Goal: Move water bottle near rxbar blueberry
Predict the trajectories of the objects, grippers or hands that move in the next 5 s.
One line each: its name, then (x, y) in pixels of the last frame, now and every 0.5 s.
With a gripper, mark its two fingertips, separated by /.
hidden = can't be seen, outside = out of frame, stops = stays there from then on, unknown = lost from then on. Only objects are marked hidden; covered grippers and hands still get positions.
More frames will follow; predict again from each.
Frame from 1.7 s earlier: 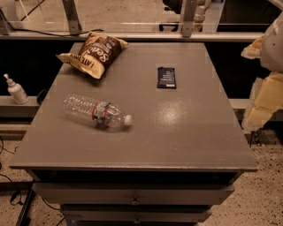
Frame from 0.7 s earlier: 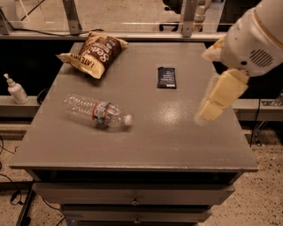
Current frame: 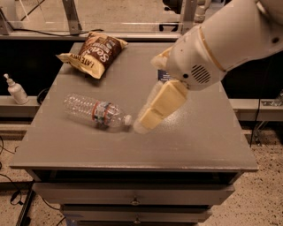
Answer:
clear plastic water bottle: (97, 111) (97, 111) (97, 111) (97, 111) (97, 111) (97, 111) (97, 111) (100, 111) (112, 106) (146, 107) (162, 103)
robot gripper: (138, 129)/(153, 62) (129, 135)/(147, 70) (119, 140)/(141, 78) (107, 143)/(133, 87) (89, 141)/(121, 94) (83, 137)/(114, 99) (89, 133)/(115, 103) (101, 122)/(114, 106) (113, 117)/(126, 101) (148, 118)/(160, 100) (164, 115)/(176, 97)

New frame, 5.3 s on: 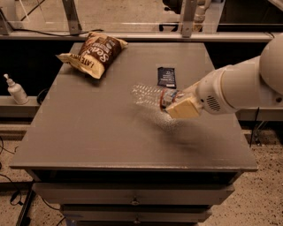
clear plastic water bottle: (166, 99) (188, 78) (209, 57) (211, 54) (207, 60) (203, 67) (198, 71) (196, 71) (196, 71) (196, 71) (193, 72)
robot gripper: (168, 111)/(180, 93) (188, 90)/(200, 73) (209, 69)/(220, 52) (211, 65)/(221, 49) (207, 69)/(217, 56) (203, 77)/(213, 63) (198, 81)/(209, 67) (194, 83)/(207, 67) (190, 87)/(210, 64) (189, 88)/(216, 59) (202, 78)/(235, 43)

